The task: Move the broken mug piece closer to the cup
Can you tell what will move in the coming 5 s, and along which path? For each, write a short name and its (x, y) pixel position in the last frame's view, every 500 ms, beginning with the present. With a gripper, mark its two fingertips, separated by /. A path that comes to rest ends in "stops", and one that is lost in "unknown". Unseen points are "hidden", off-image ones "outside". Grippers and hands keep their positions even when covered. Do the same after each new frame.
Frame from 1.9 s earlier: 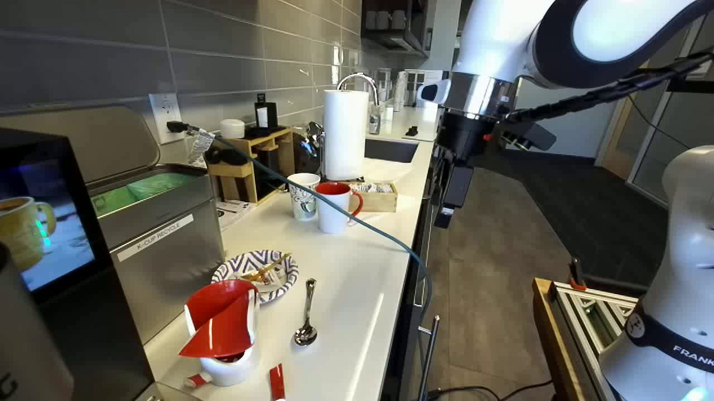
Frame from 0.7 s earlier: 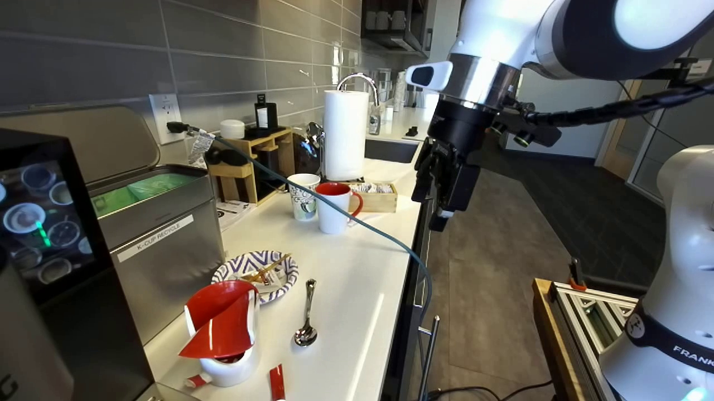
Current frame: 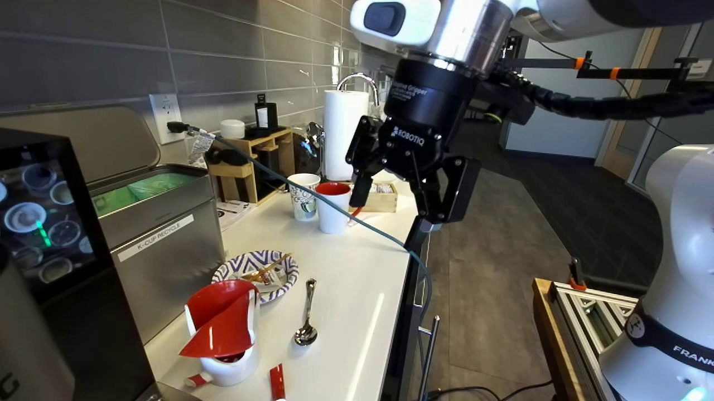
red broken mug shard: (222, 331) (222, 331) (222, 331) (222, 331) (222, 331) (222, 331) (222, 331) (222, 329) (221, 321) (204, 314) (182, 258)
broken white mug with red interior: (223, 333) (223, 333) (223, 333) (223, 333) (223, 333) (223, 333) (223, 333) (225, 331) (232, 319) (242, 314) (243, 313)
gripper: (357, 207)/(409, 246) (343, 213)/(396, 252) (307, 244)/(376, 284) (247, 280)/(326, 304) (215, 290)/(293, 303) (211, 286)/(286, 303) (222, 311)/(281, 323) (240, 329)/(269, 334) (248, 332)/(255, 333) (232, 328)/(239, 329) (211, 271)/(219, 273)

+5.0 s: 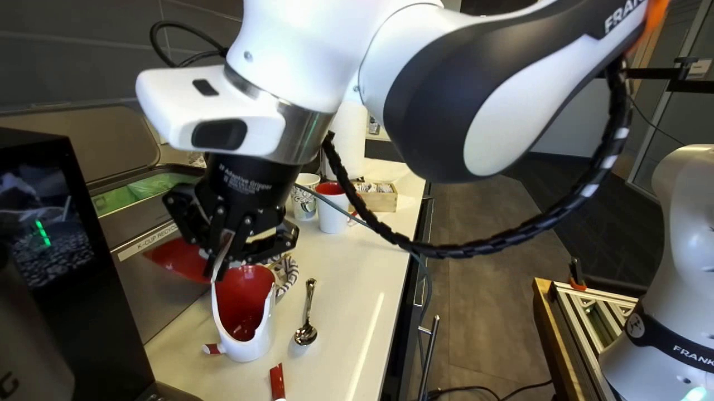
red broken mug shard: (182, 258) (243, 202) (265, 190) (267, 200) (265, 208) (260, 215) (260, 221) (261, 226) stops
gripper: (211, 271)/(219, 273) (258, 193)/(262, 196) (287, 209)/(291, 212) (280, 213)/(283, 216) (264, 213)/(265, 216) (247, 223)/(248, 226) (248, 229)/(249, 232) stops

